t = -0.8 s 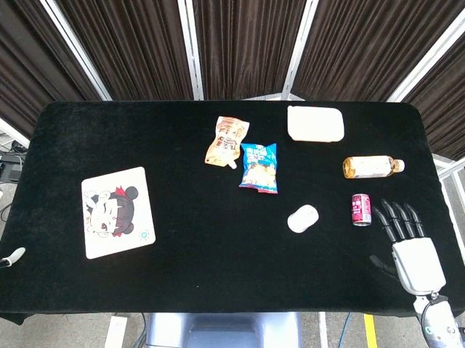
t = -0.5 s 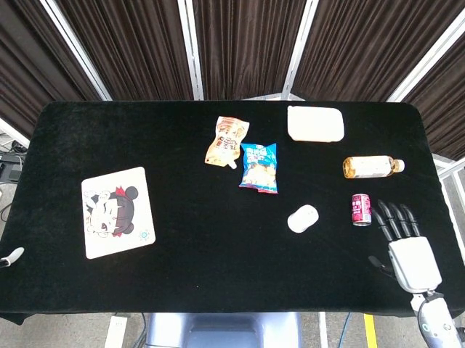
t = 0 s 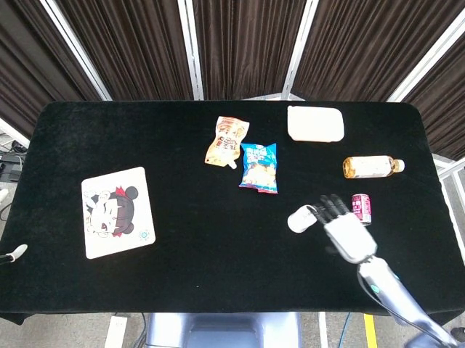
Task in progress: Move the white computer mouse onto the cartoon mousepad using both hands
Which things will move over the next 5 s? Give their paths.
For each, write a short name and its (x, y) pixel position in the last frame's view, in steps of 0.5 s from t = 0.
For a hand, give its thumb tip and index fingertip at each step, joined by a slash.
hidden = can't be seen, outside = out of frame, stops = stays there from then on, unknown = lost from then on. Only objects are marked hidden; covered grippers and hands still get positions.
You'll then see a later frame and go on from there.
white computer mouse: (303, 218) (303, 218) (302, 219) (261, 232) (218, 236) (195, 235) stops
left robot hand: (26, 246)/(7, 191) (23, 245)/(3, 191) (22, 244)/(0, 190) (21, 244)/(0, 191) (18, 246)/(0, 193) (16, 247)/(0, 194) (25, 247)/(12, 193) (79, 239)/(84, 191) (161, 233)/(191, 216) (186, 239)/(212, 226) (196, 242)/(217, 237)
right robot hand: (327, 249)/(307, 207) (307, 237)/(294, 208) (294, 230)/(286, 210) (256, 243)/(244, 231) (210, 247)/(198, 242) (184, 247)/(171, 242) (202, 240)/(185, 226) (319, 221)/(302, 178) (365, 244)/(367, 191) (374, 240)/(380, 188) (376, 239)/(384, 187)

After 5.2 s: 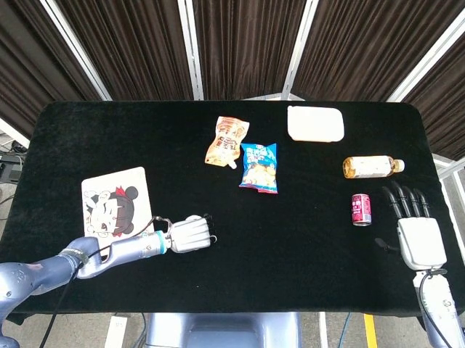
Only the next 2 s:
white computer mouse: (193, 232) (169, 220) (116, 216) (112, 217) (112, 217)
left robot hand: (196, 243)/(215, 241) (172, 233)/(191, 226) (121, 229)/(139, 217) (120, 226)/(137, 211) (125, 224)/(145, 200)
right robot hand: (376, 239)/(383, 187) (370, 243)/(375, 190) (363, 246)/(366, 195) stops

